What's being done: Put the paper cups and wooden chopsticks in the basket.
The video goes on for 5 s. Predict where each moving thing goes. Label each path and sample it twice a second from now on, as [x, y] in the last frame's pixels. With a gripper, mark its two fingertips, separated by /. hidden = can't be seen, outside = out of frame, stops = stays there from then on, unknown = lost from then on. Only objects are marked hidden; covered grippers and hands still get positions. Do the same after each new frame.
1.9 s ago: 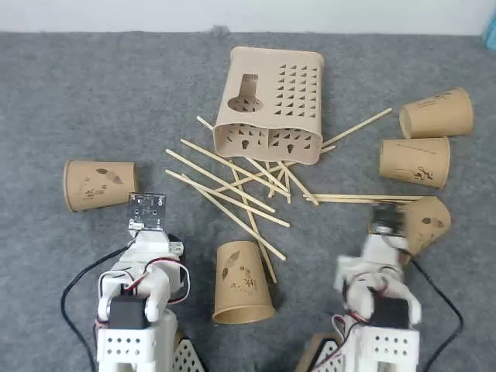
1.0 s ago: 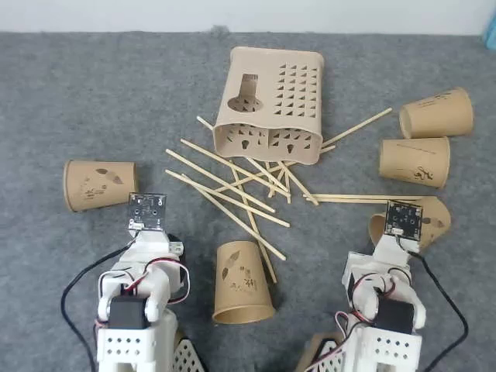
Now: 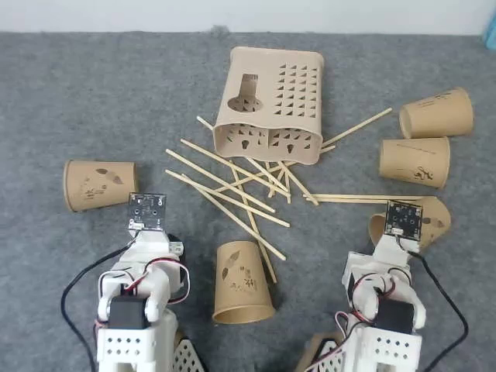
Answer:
beige plastic basket: [270, 105] [270, 105] [270, 105] [270, 105] [270, 105] [270, 105] [271, 105] [273, 105] [271, 90] [261, 92] [267, 35]
wooden chopstick: [254, 144] [254, 144] [254, 144] [254, 144] [254, 144] [254, 144] [254, 145] [255, 147] [257, 153] [259, 160] [259, 160]
wooden chopstick: [275, 169] [275, 169] [275, 169] [275, 169] [275, 169] [275, 169] [275, 169] [276, 170] [277, 172] [280, 179] [280, 179]
wooden chopstick: [235, 167] [235, 167] [235, 167] [235, 167] [235, 167] [235, 167] [235, 168] [235, 168] [234, 171] [227, 179] [226, 180]
wooden chopstick: [243, 154] [243, 154] [243, 154] [243, 154] [243, 154] [243, 154] [243, 154] [243, 155] [242, 159] [230, 174] [226, 176]
wooden chopstick: hidden hidden hidden [281, 164] [281, 164] [281, 164] [281, 164] [281, 164] [273, 170] [253, 192] [251, 194]
left gripper: [161, 239]/[171, 237] [161, 238]/[171, 237] [155, 232]/[164, 231] [135, 212]/[146, 210] [161, 190]/[177, 188] [187, 167]/[208, 166] [206, 149]/[227, 149] [214, 138]/[228, 137] [215, 113]/[225, 110] [206, 71]/[217, 68] [201, 16]/[211, 11]
right gripper: [358, 258]/[367, 260] [356, 258]/[365, 260] [348, 249]/[358, 250] [348, 215]/[358, 217] [350, 217]/[360, 218] [352, 218]/[362, 219] stops

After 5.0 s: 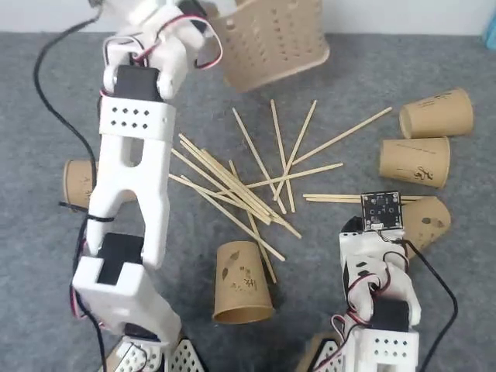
beige plastic basket: [267, 35] [266, 42] [272, 40] [251, 50] [245, 55] [248, 58] [258, 65] [268, 70] [265, 67] [272, 74] [249, 65]
wooden chopstick: [259, 160] [259, 160] [259, 160] [259, 160] [262, 165] [263, 167] [264, 169] [266, 170] stops
wooden chopstick: [283, 156] [283, 156] [283, 156] [283, 156] [283, 156] [284, 163] [287, 170] stops
left gripper: [201, 16]/[211, 11] [211, 35]/[220, 30] [219, 37]/[229, 33] [202, 46]/[212, 43] [201, 46]/[211, 43] [204, 49]/[213, 46] [210, 57]/[220, 55] [219, 69]/[229, 67] [216, 66]/[226, 64] [222, 77]/[232, 76] [201, 55]/[212, 51]

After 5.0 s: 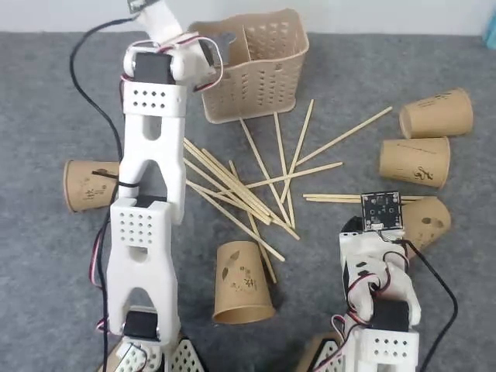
beige plastic basket: [249, 65] [248, 64] [247, 63] [246, 69] [244, 77] [243, 84] [236, 84] [232, 73] [236, 70] stops
wooden chopstick: [266, 172] [266, 172] [266, 172] [266, 172] [266, 172] [266, 172] [257, 177] stops
wooden chopstick: [285, 170] [285, 170] [285, 170] [284, 171] [282, 172] [281, 173] [270, 179] stops
left gripper: [201, 55]/[212, 51] [209, 52]/[229, 45] [216, 49]/[245, 38] [219, 60]/[248, 52] [223, 76]/[248, 72] [226, 91]/[248, 91] [220, 82]/[239, 82] [214, 60]/[236, 58] [215, 37]/[245, 29] [191, 47]/[216, 39] [167, 86]/[187, 78]

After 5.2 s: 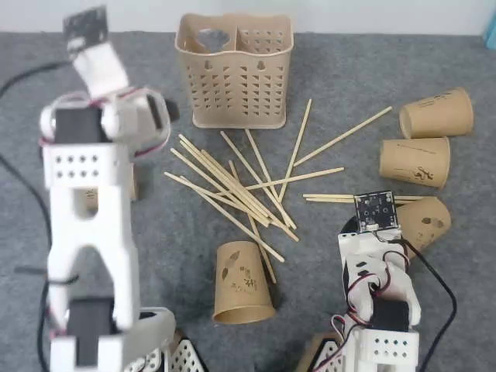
wooden chopstick: [255, 179] [255, 179] [255, 179] [255, 179] [255, 179] [251, 193] [246, 206] [243, 215] stops
wooden chopstick: [270, 179] [270, 179] [270, 179] [270, 179] [270, 179] [268, 183] [266, 187] [264, 190] [265, 193] [266, 195] [273, 216]
wooden chopstick: [280, 181] [280, 181] [280, 181] [280, 181] [280, 181] [271, 196] [263, 211] [257, 219] [257, 219] [256, 219] [258, 226]
wooden chopstick: [233, 217] [233, 217] [233, 217] [233, 217] [233, 217] [229, 221] [225, 225] stops
wooden chopstick: [226, 201] [226, 201] [226, 201] [226, 201] [226, 201] [221, 205] [216, 210] [213, 212] stops
wooden chopstick: [220, 187] [220, 187] [220, 187] [220, 187] [220, 187] [215, 191] [209, 195] [206, 198] stops
wooden chopstick: [226, 180] [226, 180] [226, 180] [226, 180] [226, 180] [220, 185] [214, 190] [210, 193] stops
wooden chopstick: [226, 176] [226, 176] [226, 176] [226, 176] [226, 176] [221, 181] [216, 187] [213, 190] stops
wooden chopstick: [250, 195] [250, 195] [250, 195] [250, 195] [250, 195] [243, 203] [236, 211] [232, 216] stops
left gripper: [157, 119]/[175, 111] [151, 171]/[165, 163] [145, 176]/[158, 168] [138, 169]/[150, 161] [132, 163]/[143, 154] stops
right gripper: [353, 219]/[363, 219] [347, 218]/[373, 215] [323, 205]/[353, 200] [295, 188]/[326, 182] [267, 172]/[298, 164] [262, 185]/[287, 177] [256, 198]/[276, 189] [254, 204]/[270, 196] [257, 200]/[270, 193] [261, 196]/[271, 191] [269, 212]/[281, 207]

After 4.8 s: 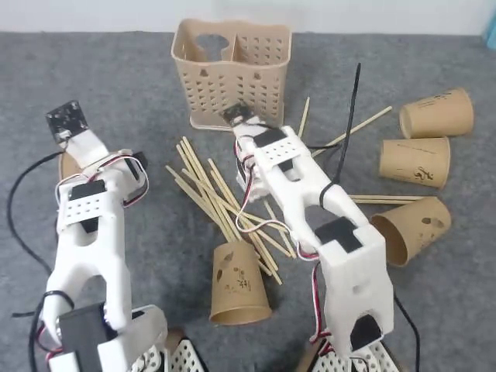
beige plastic basket: [233, 74] [233, 74] [233, 74] [233, 74] [233, 74] [233, 74] [233, 74] [233, 78] [231, 87] [229, 95] [248, 116]
wooden chopstick: [267, 203] [283, 236] stops
wooden chopstick: [295, 150] [295, 150] [295, 150] [295, 150] [306, 174] [320, 205] [320, 200] stops
wooden chopstick: [342, 136] [342, 136] [342, 136] [342, 136] [346, 140] [352, 144] stops
wooden chopstick: [256, 219] [262, 236] stops
wooden chopstick: [367, 197] [367, 197] [367, 197] [367, 197] [374, 199] [384, 202] stops
wooden chopstick: [370, 201] [370, 201] [370, 201] [370, 201] [375, 203] [381, 207] [382, 210] stops
right gripper: [262, 200]/[271, 196] [279, 231]/[295, 223] [301, 177]/[321, 172] [296, 166]/[319, 162] [303, 181]/[322, 177] [314, 193]/[330, 190] [313, 130]/[337, 127] [307, 94]/[333, 91] [293, 95]/[314, 92] [279, 97]/[295, 94] [298, 104]/[309, 103]

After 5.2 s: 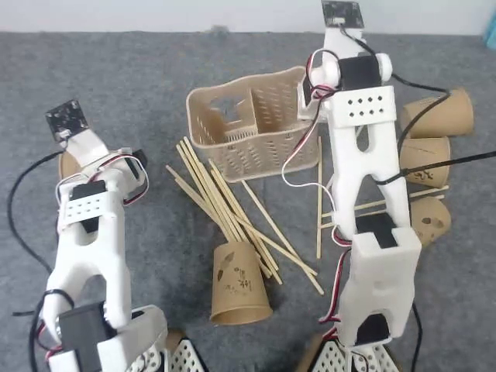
brown paper cup: [410, 230] [410, 230] [410, 230] [410, 230] [410, 230] [421, 228] [454, 220] [484, 215] [493, 221] [494, 232] [494, 243]
right gripper: [305, 107]/[315, 107] [306, 113]/[317, 115] [299, 118]/[321, 120] [346, 118]/[369, 119] [375, 189]/[400, 192] [396, 219]/[416, 223] [434, 217]/[448, 222] [460, 214]/[473, 219] outside outside outside

